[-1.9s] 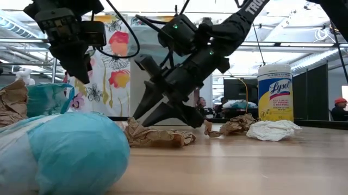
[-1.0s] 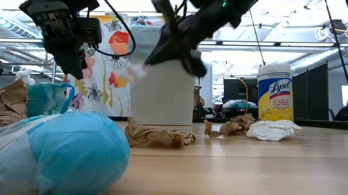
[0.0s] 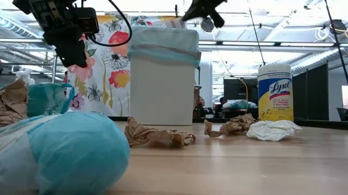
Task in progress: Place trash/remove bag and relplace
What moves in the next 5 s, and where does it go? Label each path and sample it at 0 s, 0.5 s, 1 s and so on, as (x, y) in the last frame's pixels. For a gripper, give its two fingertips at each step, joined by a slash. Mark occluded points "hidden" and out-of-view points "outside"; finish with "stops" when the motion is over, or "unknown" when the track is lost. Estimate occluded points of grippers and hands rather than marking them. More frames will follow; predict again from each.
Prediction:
crumpled white wipe: (273, 131) (273, 131) (273, 131) (273, 131) (273, 131) (271, 133) (274, 120) (265, 68) (227, 27) (187, 11) hidden
robot's left gripper: (84, 67)/(84, 66) (85, 67)/(85, 66) (87, 69)/(87, 68) (76, 70)/(75, 69) (73, 72)/(73, 70) (73, 72)/(73, 70) (70, 70)/(69, 68) (70, 70)/(69, 68) (76, 66)/(76, 64) (92, 63)/(92, 62) (95, 64)/(95, 63)
robot's right gripper: (183, 20)/(183, 20) (183, 28)/(186, 32) (202, 24)/(207, 30) (212, 32)/(221, 38) (230, 64)/(243, 68) (262, 106)/(278, 106) (267, 136)/(268, 136) (263, 64)/(263, 64) (221, 8)/(221, 8) (184, 11)/(184, 11) (173, 33)/(176, 36)

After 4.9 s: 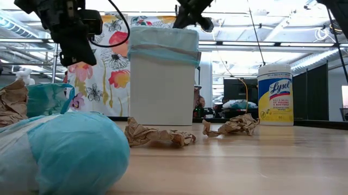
crumpled brown paper: (12, 108) (12, 108) (12, 108) (12, 108) (12, 108) (12, 108) (12, 108) (12, 108) (21, 114) (34, 120) (31, 117)
robot's left gripper: (94, 64)/(94, 63) (94, 64)/(95, 62) (90, 61)/(90, 59) (83, 56)/(83, 54) (65, 54)/(63, 52) (68, 32)/(65, 30) (57, 38)/(41, 23) (53, 75)/(37, 49) (30, 104)/(46, 84) (19, 143)/(24, 138) (54, 109)/(54, 109)
robot's right gripper: (174, 29)/(175, 30) (182, 27)/(187, 31) (190, 17)/(197, 21) (208, 55)/(221, 61) (260, 71)/(277, 80) (298, 69)/(313, 77) (344, 61)/outside outside outside outside outside

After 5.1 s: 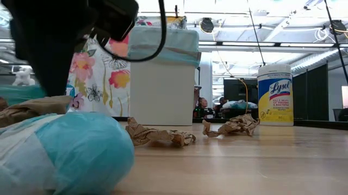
crumpled brown paper: (30, 116) (30, 116) (27, 112) (22, 106) (46, 78) (110, 16) hidden (158, 22) hidden hidden hidden
robot's left gripper: (58, 97)/(58, 97) (39, 80)/(39, 76) (17, 82)/(17, 65) outside outside outside outside (151, 12)/(151, 12) (154, 38)/(156, 36) (147, 12)/(150, 5) outside

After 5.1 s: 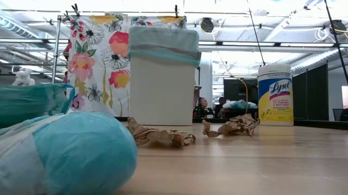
crumpled brown paper: (234, 126) (234, 126) (234, 126) (234, 126) (234, 126) (233, 126) (235, 92) (229, 35) (192, 6) (176, 5) hidden
robot's left gripper: outside (42, 8)/outside (12, 54)/(4, 39) (58, 56)/(53, 46) (67, 76)/(62, 69) (58, 81)/(53, 74) (46, 74)/(40, 66) (46, 76)/(42, 69) (60, 70)/(56, 63) (60, 71)/(57, 64) (54, 76)/(51, 70)
robot's right gripper: outside (323, 10)/(329, 38) (281, 53)/(287, 57) (257, 59)/(263, 62) (243, 87)/(258, 88) (223, 114)/(245, 117) (234, 124)/(235, 124) (222, 40)/(222, 40) outside (166, 21)/(171, 25) (168, 7)/(175, 15)

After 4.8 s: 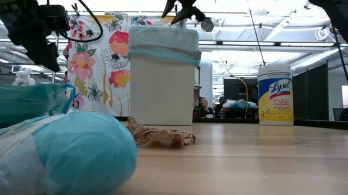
crumpled brown paper: (158, 135) (158, 135) (158, 135) (161, 128) (179, 93) (196, 57) hidden hidden hidden hidden hidden
robot's left gripper: (59, 72)/(55, 66) (53, 76)/(50, 70) (50, 78)/(47, 72) (50, 78)/(47, 72) (41, 79)/(38, 72) (41, 74)/(38, 66) (43, 74)/(41, 66) (57, 69)/(58, 61) (59, 69)/(60, 61) (62, 70)/(63, 63) (64, 70)/(65, 64)
robot's right gripper: (164, 18)/(172, 24) (178, 10)/(186, 18) (183, 7)/(196, 15) (174, 70)/(194, 75) (150, 142)/(173, 141) (203, 89)/(203, 89) (199, 10)/(199, 10) (173, 5)/(173, 5) (174, 21)/(180, 23) (181, 28)/(189, 30) outside/(179, 2)

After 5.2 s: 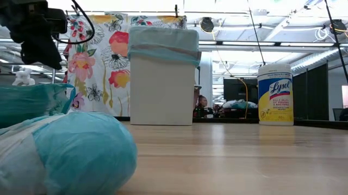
blue and white plastic bundle: (66, 155) (66, 155) (66, 155) (104, 143) (144, 121) (157, 76) (170, 30) hidden hidden hidden hidden
robot's left gripper: (61, 71)/(62, 64) (57, 72)/(56, 66) (52, 76)/(52, 69) (43, 79)/(41, 74) (39, 79)/(38, 73) (40, 79)/(39, 73) (44, 77)/(45, 70) (49, 75)/(50, 67) (54, 75)/(56, 69) (55, 75)/(56, 69) (64, 66)/(64, 58)
robot's right gripper: outside outside (168, 60)/(167, 74) (31, 138)/(67, 133) (163, 103)/(163, 103) (175, 6)/(176, 6) (173, 16)/(174, 16) (170, 27)/(176, 30) (183, 7)/(190, 12) outside (237, 7)/(237, 7)

